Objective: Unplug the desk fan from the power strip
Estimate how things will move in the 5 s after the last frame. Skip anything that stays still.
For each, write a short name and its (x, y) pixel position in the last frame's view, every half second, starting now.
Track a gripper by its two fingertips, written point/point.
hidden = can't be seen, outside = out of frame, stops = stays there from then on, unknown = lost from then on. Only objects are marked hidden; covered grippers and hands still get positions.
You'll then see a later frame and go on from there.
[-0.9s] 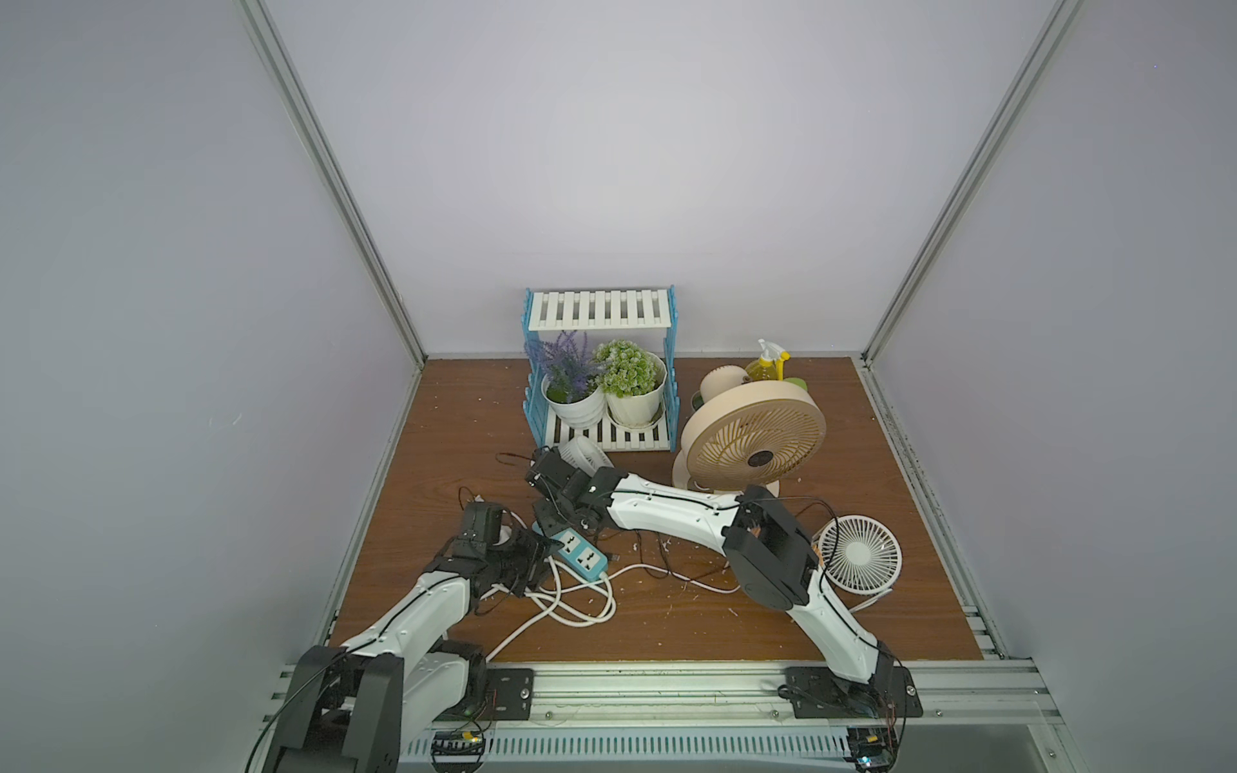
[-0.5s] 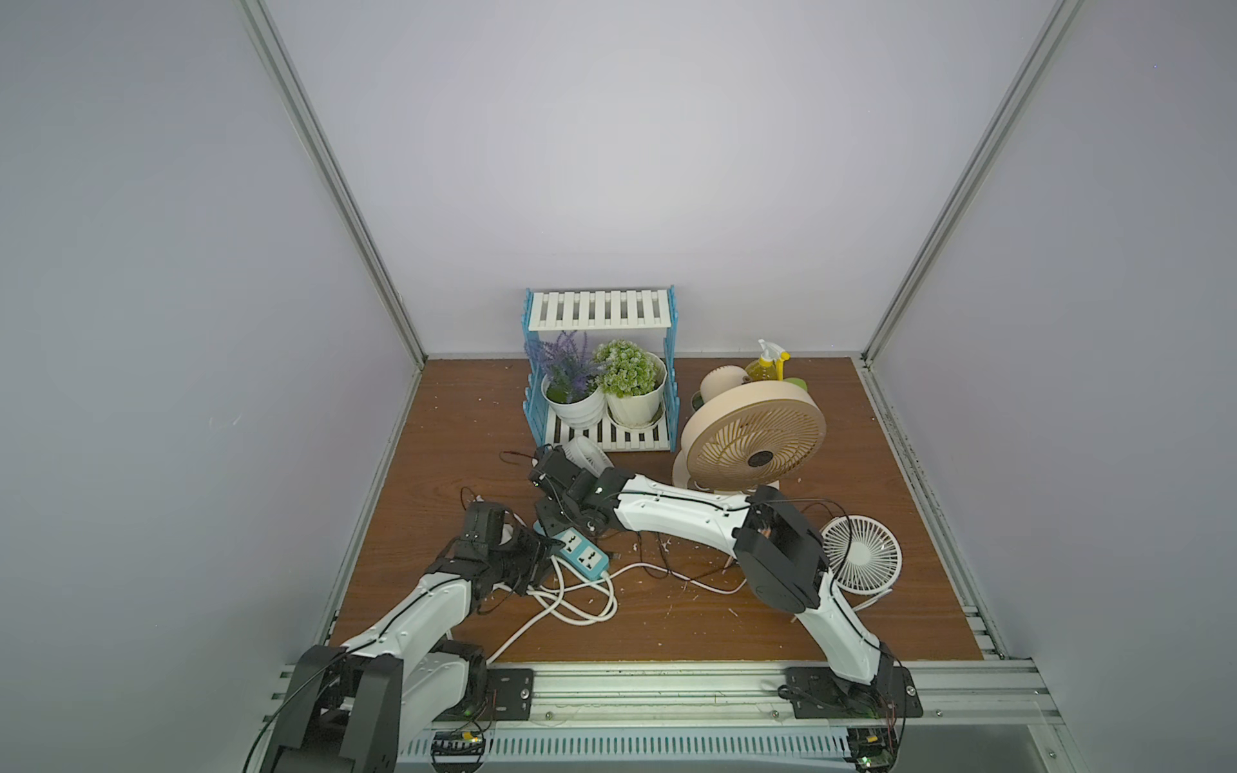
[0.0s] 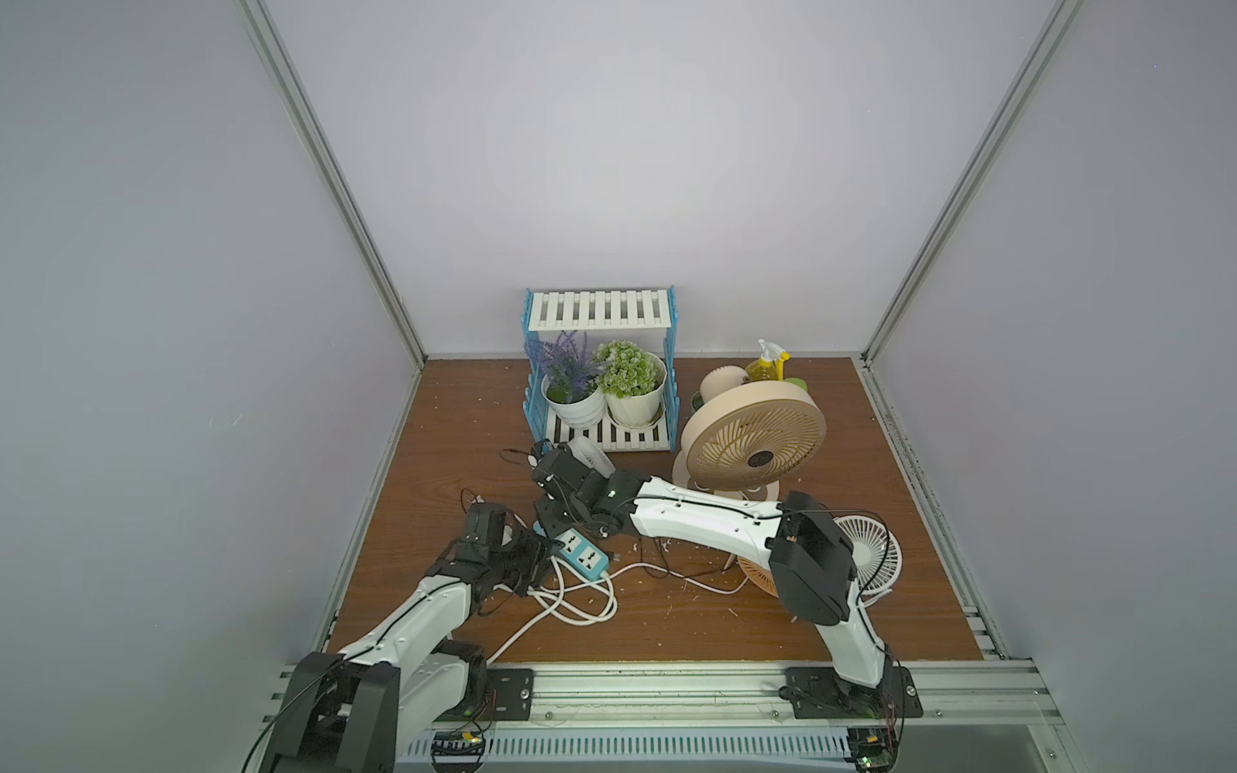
blue power strip: (574, 551) (569, 548) (567, 547) (566, 547) (567, 541) (567, 534) (559, 528) stops
small orange fan: (777, 568) (779, 568) (779, 568) (779, 568) (787, 567) (797, 565) (806, 562) (806, 562) (806, 562) (805, 563) (785, 572)
coiled white power cord: (560, 601) (557, 601) (554, 601) (553, 601) (545, 595) (535, 588) (524, 582) stops
left gripper: (553, 545)/(543, 578) (553, 547)/(540, 579) (550, 545)/(536, 580) (549, 545)/(535, 580) (550, 538)/(537, 571) (549, 530)/(538, 560) (540, 518)/(527, 548) (521, 499)/(505, 529) (502, 494)/(482, 521) stops
right gripper: (545, 531)/(562, 526) (603, 549)/(617, 553) (635, 562)/(650, 568) (646, 561)/(661, 569) (684, 571)/(700, 575) (725, 580)/(740, 580) (744, 570)/(760, 571) (776, 552)/(793, 559) (852, 519)/(868, 533) (892, 522)/(911, 545) (863, 525)/(881, 550)

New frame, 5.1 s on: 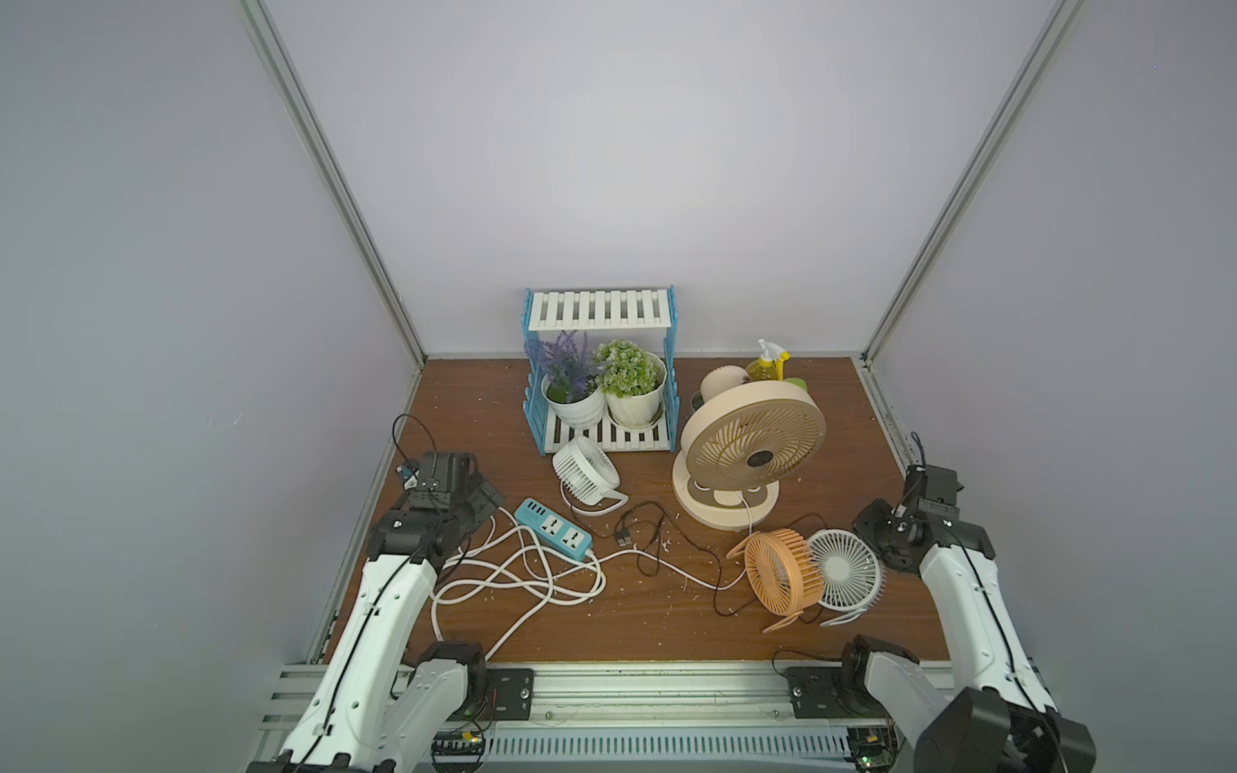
small orange fan: (781, 574) (769, 578) (758, 578) (741, 579) (725, 580) stops
round white fan: (841, 572) (829, 576) (820, 581) (805, 588) (792, 595) stops
left gripper: (502, 499)/(479, 524) (502, 499)/(479, 524) (502, 501)/(479, 526) (502, 502)/(479, 528) (500, 503)/(475, 526) (496, 503)/(469, 517) (496, 489)/(466, 496) (509, 479)/(475, 477) (520, 463)/(457, 473) (526, 464)/(458, 472) (530, 468)/(464, 472)
right gripper: (856, 526)/(874, 551) (866, 520)/(885, 543) (853, 542)/(872, 566) (832, 553)/(852, 578) (840, 530)/(859, 553) (839, 479)/(872, 494) (803, 473)/(864, 480) (793, 476)/(864, 474) (789, 474)/(861, 468) stops

